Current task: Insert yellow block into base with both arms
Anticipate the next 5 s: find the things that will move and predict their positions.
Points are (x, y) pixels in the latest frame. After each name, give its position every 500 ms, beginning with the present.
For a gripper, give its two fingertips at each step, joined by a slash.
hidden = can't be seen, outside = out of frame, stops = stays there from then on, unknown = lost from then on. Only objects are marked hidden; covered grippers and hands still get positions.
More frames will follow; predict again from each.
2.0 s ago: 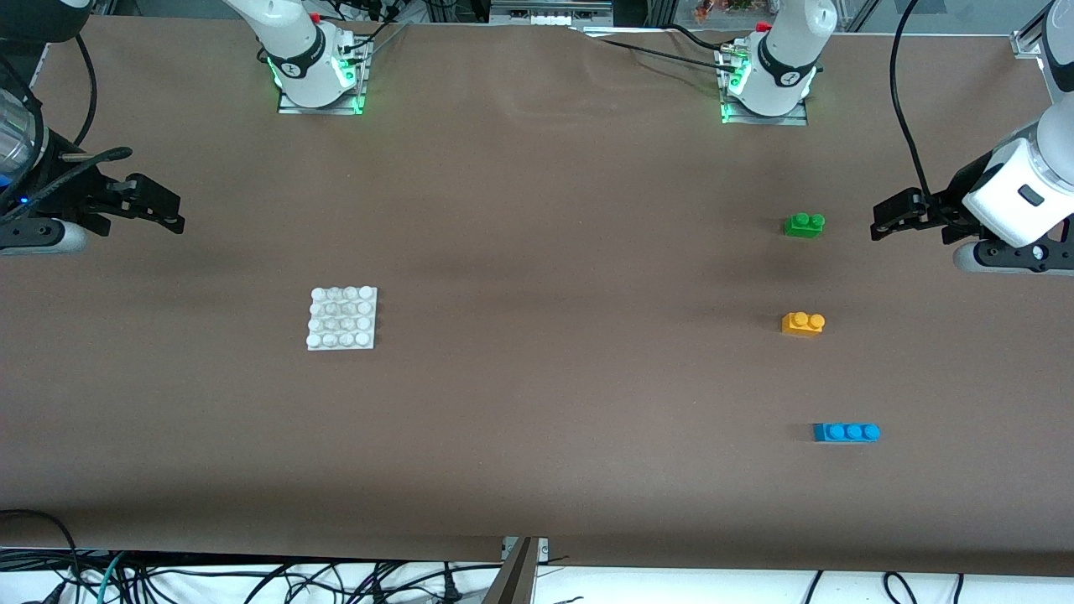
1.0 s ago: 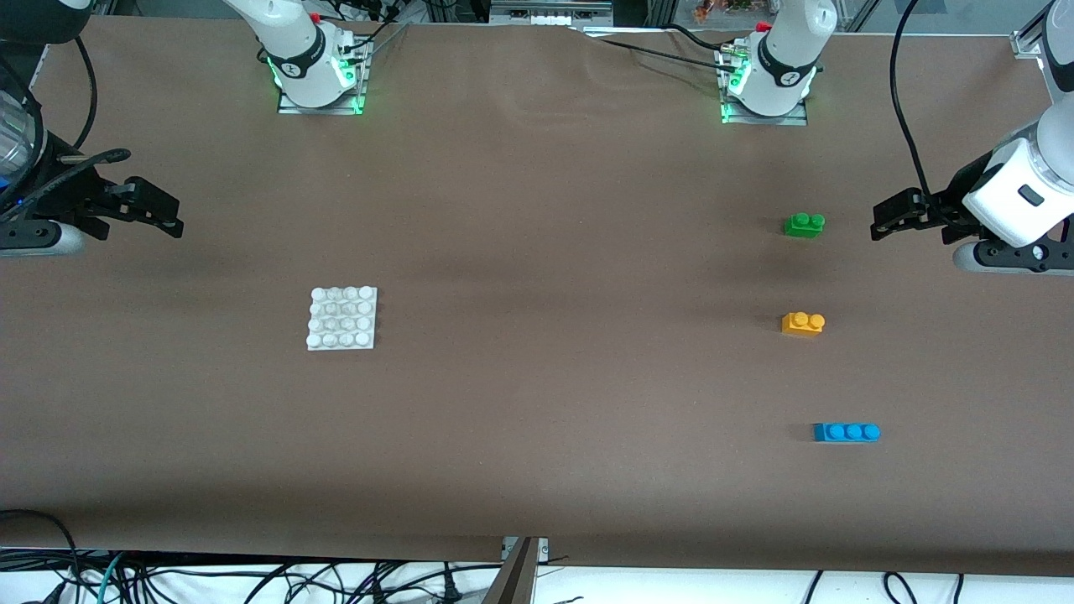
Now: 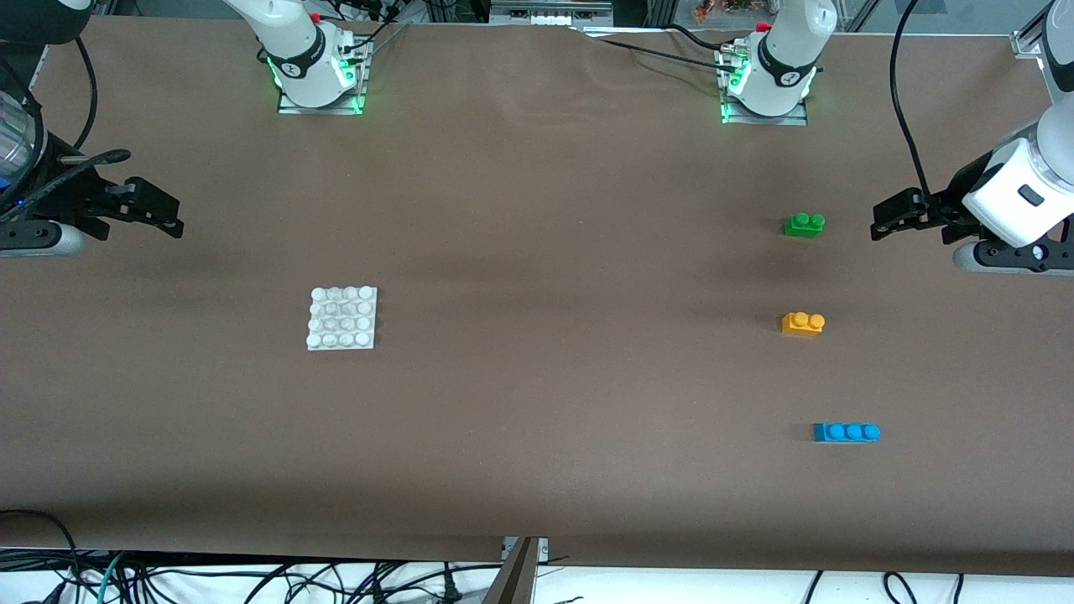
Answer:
robot's right gripper: (109, 233)/(177, 231) (109, 233)/(177, 231) (109, 233)/(176, 231) (108, 233)/(176, 231) (108, 233)/(176, 231) (108, 233)/(176, 231) (108, 233)/(175, 232) (106, 233)/(174, 232) (106, 234)/(174, 233) (108, 238)/(175, 237) (133, 258)/(196, 256)

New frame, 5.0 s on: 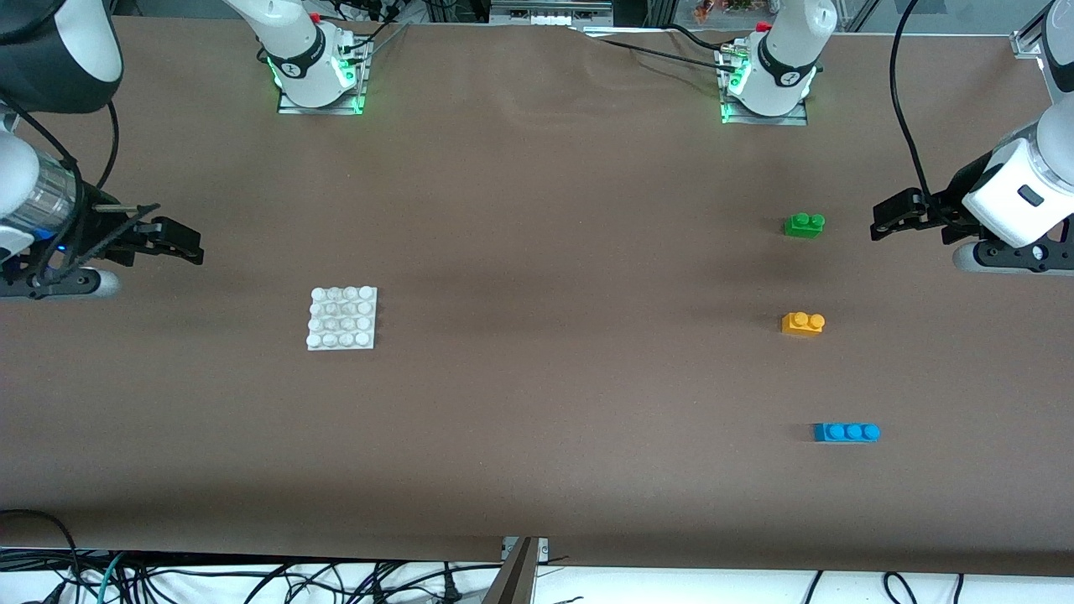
white studded base plate: (342, 319) (342, 319) (342, 319) (342, 319) (342, 319) (342, 319) (342, 319) (342, 319) (341, 319) (362, 322) (412, 324)
robot's right gripper: (134, 259)/(197, 257) (186, 287)/(244, 283) (256, 320)/(303, 317) (288, 324)/(330, 322) (297, 323)/(339, 321) (298, 323)/(339, 321) (301, 323)/(337, 322) (303, 323)/(336, 322) (306, 324)/(334, 323) (324, 326)/(353, 325) (382, 328)/(410, 328)

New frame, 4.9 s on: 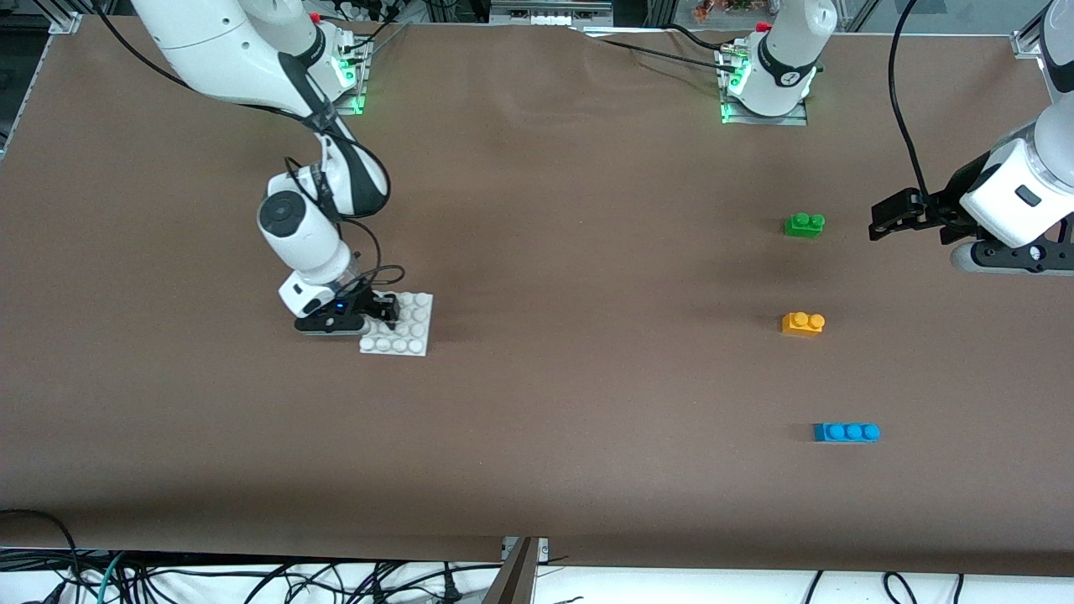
white studded base plate: (396, 324) (460, 325) (513, 314) (554, 304) (576, 297) stops
robot's left gripper: (873, 234)/(938, 237) (873, 234)/(938, 237) (873, 234)/(938, 237) (872, 235)/(937, 238) (872, 235)/(937, 238) (869, 235)/(935, 238) (867, 235)/(932, 238) (866, 238)/(931, 241) (867, 265)/(928, 265) (837, 290)/(892, 289) (810, 303)/(860, 307)
robot's right gripper: (363, 327)/(391, 327) (427, 331)/(455, 330) (480, 322)/(509, 318) (523, 313)/(551, 309) (552, 300)/(580, 296) (547, 300)/(582, 296) (520, 302)/(563, 303) (421, 316)/(475, 319) (276, 287)/(336, 289) (156, 257)/(218, 261) (136, 260)/(200, 265)

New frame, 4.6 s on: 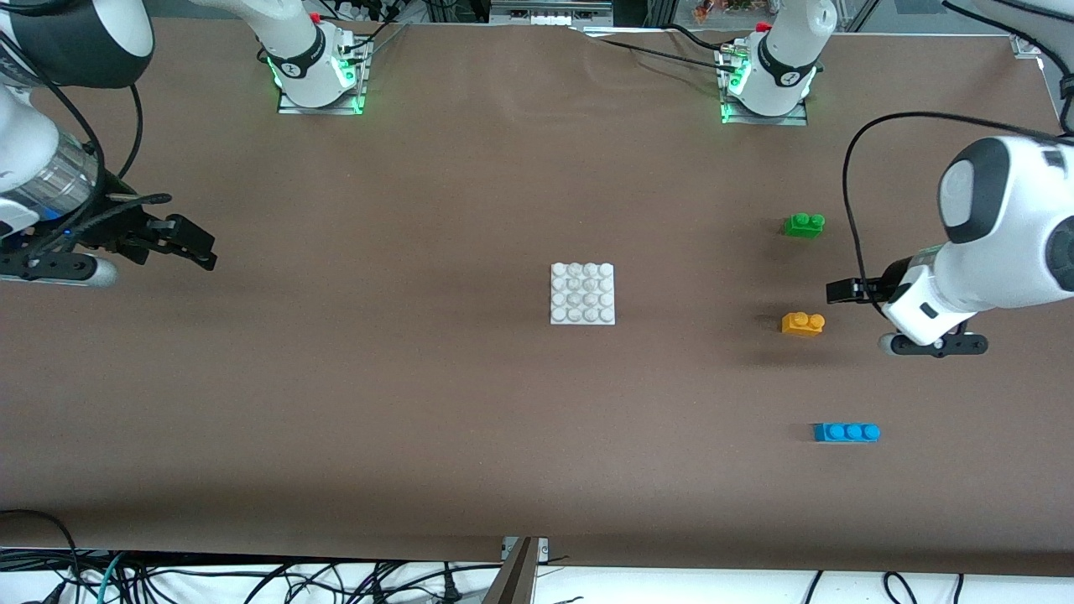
yellow block: (804, 324) (804, 324) (804, 324) (804, 324) (804, 324) (804, 324) (804, 324) (803, 324) (800, 328) (787, 335) (720, 318)
robot's left gripper: (829, 297)/(883, 297) (806, 303)/(854, 307) (796, 313)/(842, 319) (785, 316)/(830, 322) (783, 316)/(827, 323) (781, 316)/(825, 324) (779, 315)/(822, 324) (779, 316)/(821, 325) (784, 320)/(815, 326) (776, 330)/(810, 338) (698, 307)/(732, 315)
robot's right gripper: (145, 257)/(207, 263) (150, 262)/(213, 268) (162, 256)/(225, 261) (153, 248)/(215, 253) (159, 246)/(218, 249) (150, 245)/(210, 248) (127, 229)/(189, 234) (85, 179)/(150, 185) (75, 208)/(141, 217) (61, 208)/(126, 218) (68, 210)/(136, 216)

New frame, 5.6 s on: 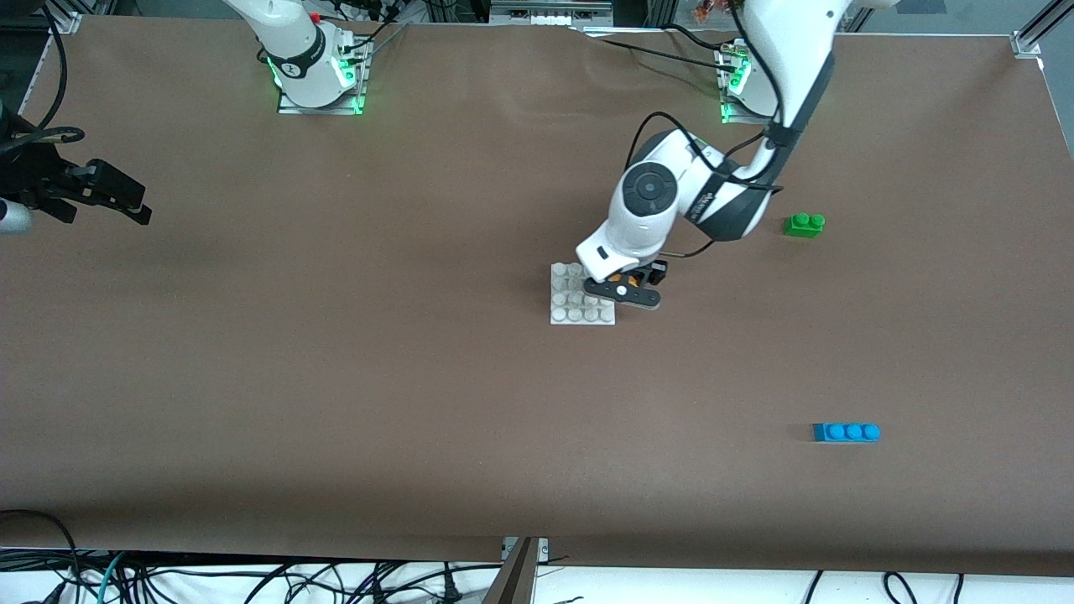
yellow block: (629, 279) (608, 275) (589, 274) stops
robot's left gripper: (603, 275)/(635, 281) (585, 267)/(616, 272) (569, 269)/(599, 273) (565, 270)/(596, 274) (567, 271)/(597, 275) (567, 272)/(598, 275) (569, 274)/(599, 277) (569, 274)/(600, 277) (568, 274)/(599, 277) (567, 273)/(600, 276) (559, 271)/(599, 276)

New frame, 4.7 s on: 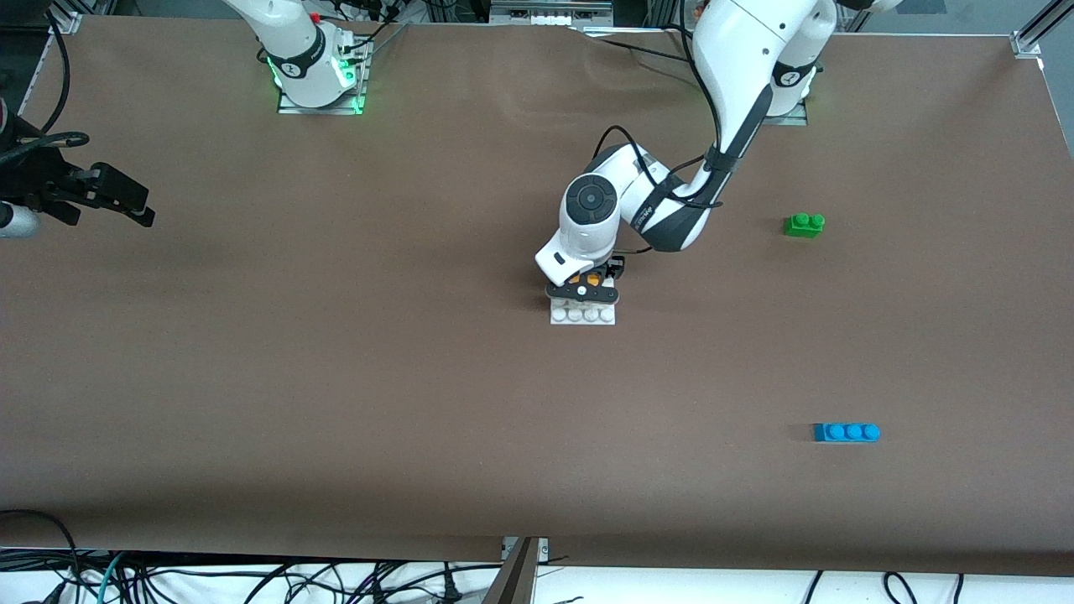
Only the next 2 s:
robot's left gripper: (566, 273)/(600, 276) (552, 263)/(597, 268) (612, 268)/(668, 266) (766, 264)/(827, 263) (860, 240)/(923, 242)

